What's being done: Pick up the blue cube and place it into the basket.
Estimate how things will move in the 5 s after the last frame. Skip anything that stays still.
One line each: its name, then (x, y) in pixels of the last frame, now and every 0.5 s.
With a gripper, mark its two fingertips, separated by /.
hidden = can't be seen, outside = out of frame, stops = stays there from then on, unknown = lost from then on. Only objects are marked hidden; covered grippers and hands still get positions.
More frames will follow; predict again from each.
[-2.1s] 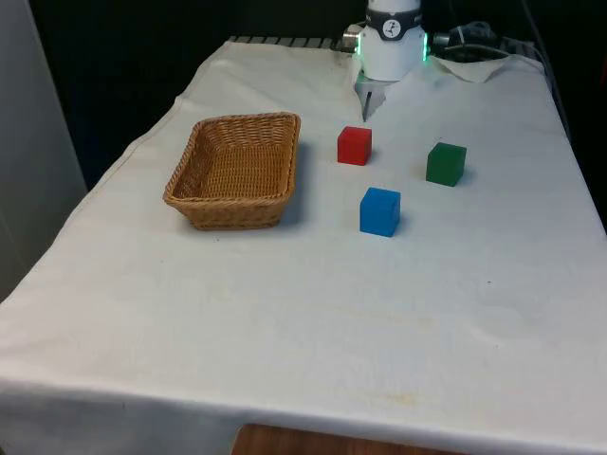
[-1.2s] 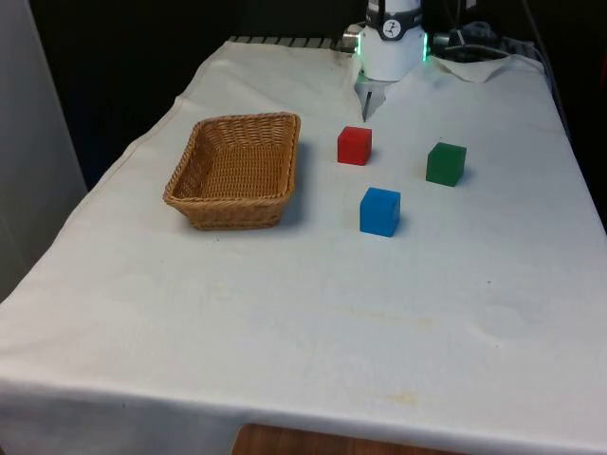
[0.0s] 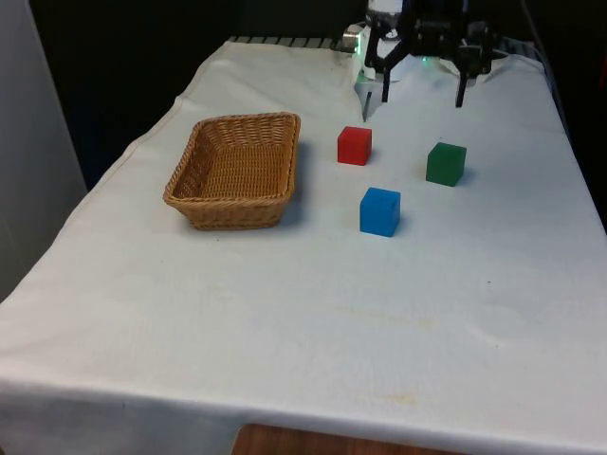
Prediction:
blue cube: (380, 211) (380, 211) (380, 211) (380, 211) (380, 211) (380, 211) (380, 211) (379, 211) (378, 211) (378, 207) (377, 193)
black two-finger gripper: (384, 101)/(458, 106) (382, 126)/(453, 132) (380, 145)/(450, 152) (377, 160)/(446, 169) (367, 173)/(433, 183) (359, 185)/(423, 196) (351, 196)/(414, 208) (354, 204)/(405, 215) (358, 209)/(396, 218) (358, 205)/(396, 214) (356, 190)/(396, 200)

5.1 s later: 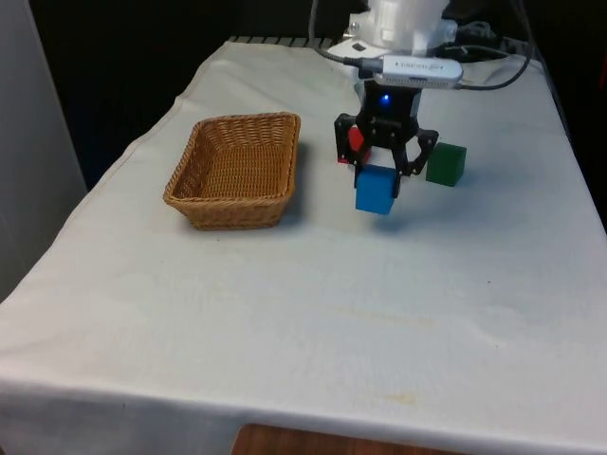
blue cube: (377, 190) (374, 172) (366, 155) (354, 137) (332, 124) (305, 115) (278, 106) (256, 102) (237, 98) (228, 98) (225, 108)
black two-finger gripper: (356, 187)/(396, 196) (353, 170)/(394, 179) (345, 152)/(387, 162) (333, 134)/(375, 144) (311, 121)/(353, 131) (285, 111)/(325, 122) (259, 102)/(298, 114) (238, 97)/(276, 110) (220, 93)/(256, 106) (210, 91)/(246, 105) (209, 101)/(243, 115)

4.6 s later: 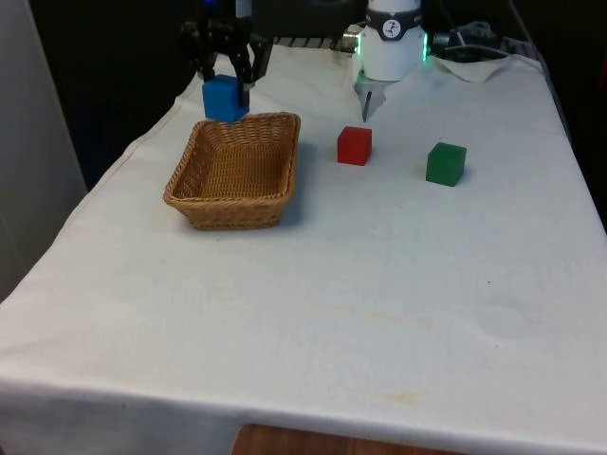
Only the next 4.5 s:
blue cube: (226, 99) (225, 110) (226, 120) (227, 124) (229, 136) (231, 153) (231, 160) (231, 166) stops
black two-finger gripper: (209, 92)/(244, 106) (209, 103)/(243, 117) (210, 112)/(244, 126) (212, 117)/(245, 131) (214, 129)/(246, 144) (214, 145)/(250, 159) (210, 149)/(255, 163) (207, 148)/(258, 163) (204, 129)/(256, 142) (201, 114)/(254, 126)

